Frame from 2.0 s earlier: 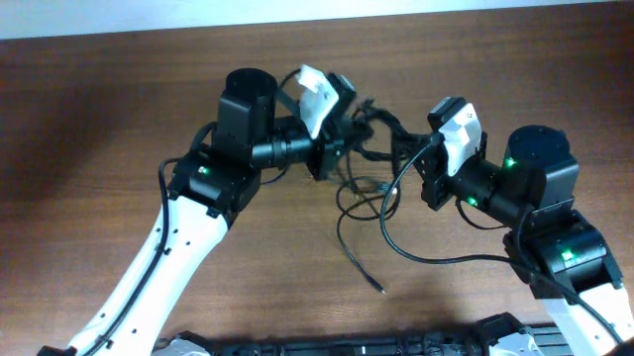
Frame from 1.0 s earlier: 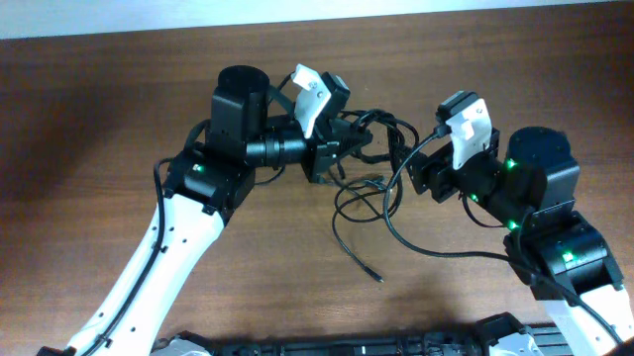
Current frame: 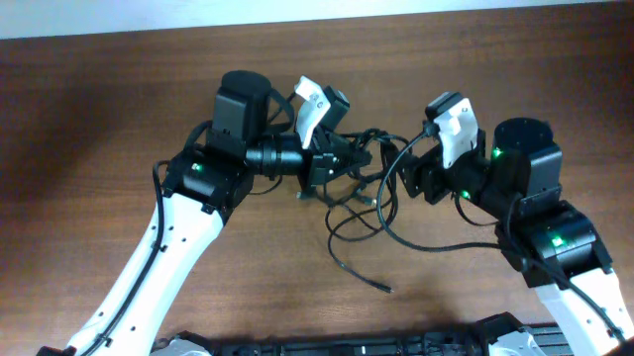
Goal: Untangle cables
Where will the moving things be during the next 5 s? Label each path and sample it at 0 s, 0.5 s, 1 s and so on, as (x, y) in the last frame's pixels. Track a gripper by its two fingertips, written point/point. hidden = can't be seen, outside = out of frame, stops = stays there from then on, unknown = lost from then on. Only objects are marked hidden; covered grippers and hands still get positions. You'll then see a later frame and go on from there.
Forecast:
black cable one: (364, 196) (363, 210) (361, 208) (359, 207) (357, 206) (352, 208) (353, 206) (362, 199) (367, 197) (370, 192) (373, 179)
black cable two: (362, 178) (361, 194) (357, 192) (353, 190) (349, 188) (341, 191) (337, 194) (339, 197) (346, 201) (350, 199) (355, 189)
black cable three: (369, 173) (369, 188) (367, 186) (365, 185) (363, 183) (356, 186) (353, 188) (354, 187) (357, 186) (362, 184) (369, 178)
robot's left gripper: (371, 158)/(371, 158) (367, 175)/(367, 175) (376, 188)/(376, 188) (372, 180)/(372, 180) (363, 165)/(363, 165) (368, 171)/(368, 171) (373, 173)/(373, 173) (379, 175)/(379, 175) (383, 172)/(383, 172) (385, 175)/(385, 175) (378, 171)/(378, 171)
robot's right gripper: (387, 153)/(420, 128) (396, 187)/(429, 160) (401, 178)/(436, 154) (397, 169)/(431, 145) (396, 173)/(430, 148) (385, 158)/(417, 134) (378, 145)/(410, 119) (373, 143)/(404, 115) (365, 135)/(393, 105) (364, 128)/(392, 101) (391, 110)/(422, 96)

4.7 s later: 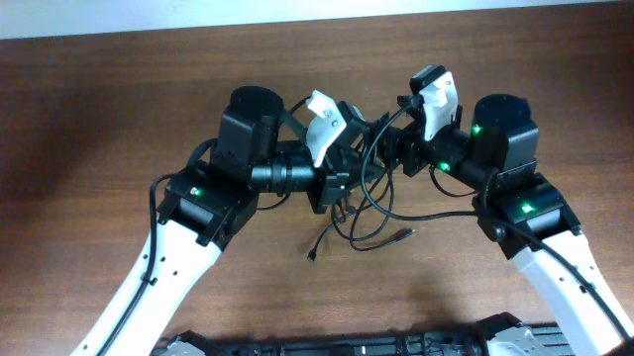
black cable one: (371, 190) (373, 172) (370, 158) (370, 154) (388, 157) (408, 163) (422, 150) (436, 143) (392, 121) (374, 111) (357, 109)
black cable two: (351, 196) (358, 185) (354, 173) (349, 165) (369, 170) (389, 186) (394, 177) (398, 186) (359, 160) (342, 146) (335, 144)
black cable three: (365, 182) (372, 175) (367, 165) (362, 155) (383, 158) (403, 170) (410, 166) (414, 172) (359, 138) (337, 133) (323, 129)
robot's left gripper: (383, 174)/(383, 174) (378, 175)/(378, 175) (350, 159)/(350, 159) (357, 147)/(357, 147) (369, 156)/(369, 156) (397, 179)/(397, 179) (417, 201)/(417, 201) (402, 189)/(402, 189) (319, 142)/(319, 142) (294, 125)/(294, 125) (261, 113)/(261, 113)
robot's right gripper: (369, 122)/(399, 100) (419, 98)/(450, 89) (450, 88)/(482, 85) (413, 128)/(436, 98) (411, 129)/(432, 92) (415, 116)/(439, 80) (435, 77)/(468, 56) (441, 75)/(475, 69) (447, 86)/(483, 85) (440, 92)/(474, 88) (437, 97)/(470, 94)

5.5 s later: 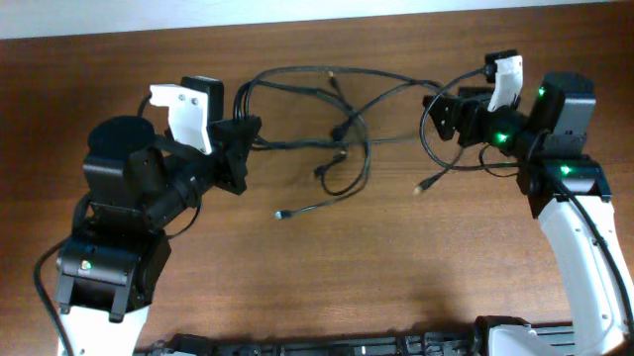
black cable one: (347, 109) (318, 123) (289, 138) (304, 139) (335, 134) (344, 132) (353, 129) (334, 132) (309, 137) (332, 168) (365, 199)
black cable two: (319, 144) (297, 152) (274, 160) (289, 158) (315, 153) (321, 153) (326, 153) (309, 157) (286, 161) (305, 175) (336, 191)
black cable three: (311, 131) (295, 135) (280, 139) (296, 137) (322, 135) (330, 137) (337, 140) (325, 143) (308, 145) (321, 164) (346, 182)
robot's left gripper: (258, 121)/(258, 121) (262, 128)/(262, 128) (269, 131)/(269, 131) (296, 135)/(296, 135) (315, 125)/(315, 125) (323, 130)/(323, 130) (325, 129)/(325, 129) (292, 119)/(292, 119) (288, 126)/(288, 126) (295, 125)/(300, 131) (302, 126)/(318, 144)
robot's right gripper: (425, 100)/(454, 90) (409, 120)/(427, 91) (407, 128)/(427, 102) (405, 135)/(423, 110) (378, 142)/(397, 128) (360, 139)/(383, 136) (364, 139)/(364, 139) (380, 130)/(381, 130) (383, 126)/(403, 127) (374, 137)/(394, 134) (374, 138)/(395, 133)

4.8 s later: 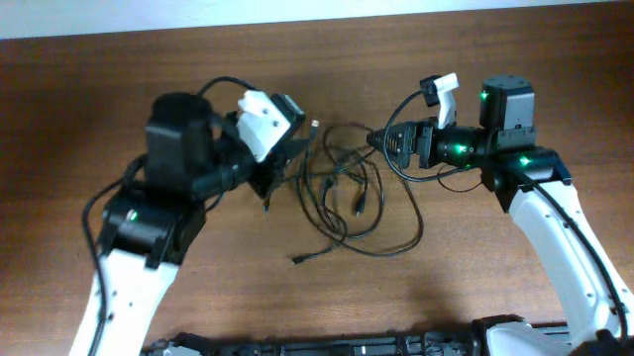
black cable one: (365, 198) (374, 210) (388, 226) (388, 227) (388, 227) (388, 227) (388, 214) (388, 191) (388, 168) (400, 121) (415, 75)
black cable two: (332, 186) (345, 197) (358, 205) (363, 210) (363, 210) (363, 210) (363, 204) (365, 196) (366, 187) (379, 180) (393, 174)
black cable three: (341, 182) (353, 185) (361, 190) (362, 190) (362, 190) (362, 190) (362, 189) (363, 188) (364, 186) (367, 185) (369, 184)
robot's left gripper: (299, 127)/(309, 140) (280, 119)/(313, 149) (262, 117)/(302, 145) (262, 117)/(302, 145) (261, 118)/(305, 150) (264, 123)/(308, 156) stops
robot's right gripper: (370, 138)/(390, 132) (383, 150)/(411, 152) (399, 171)/(434, 176) (403, 197)/(439, 200) (404, 210)/(440, 212) (403, 246)/(437, 250) (403, 258)/(416, 259) (406, 254)/(407, 254) (403, 168)/(403, 168) (447, 49)/(447, 49) outside

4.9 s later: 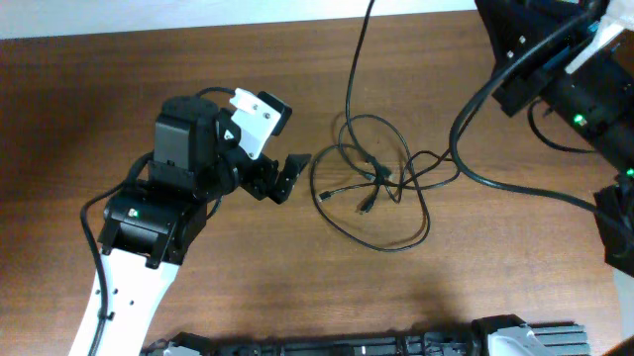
black cable one: (411, 79) (431, 59) (520, 49) (545, 69) (594, 107) (606, 163) (606, 176) (604, 190) (607, 195) (609, 200) (609, 200)
black cable two: (392, 176) (394, 168) (418, 156) (444, 161) stops
robot's right gripper: outside outside outside outside outside outside outside outside (591, 131)/(631, 164) (459, 131)/(500, 139) (388, 174)/(425, 168)

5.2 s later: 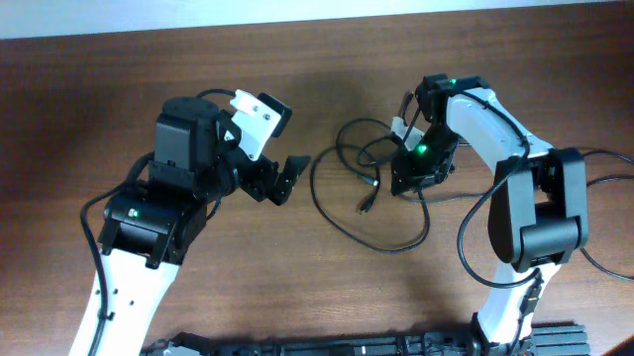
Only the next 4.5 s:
black cable two: (444, 161) (438, 144) (448, 127) (451, 126) (458, 134) (453, 138) (449, 142) (439, 148) (447, 153) (451, 156)
robot's right gripper: (394, 192)/(410, 189) (395, 182)/(400, 181) (382, 132)/(413, 124) (398, 143)/(441, 133) (417, 158)/(442, 153) (412, 163)/(451, 156) (405, 171)/(451, 165) (353, 161)/(390, 173) (397, 161)/(444, 180) (406, 164)/(452, 185)

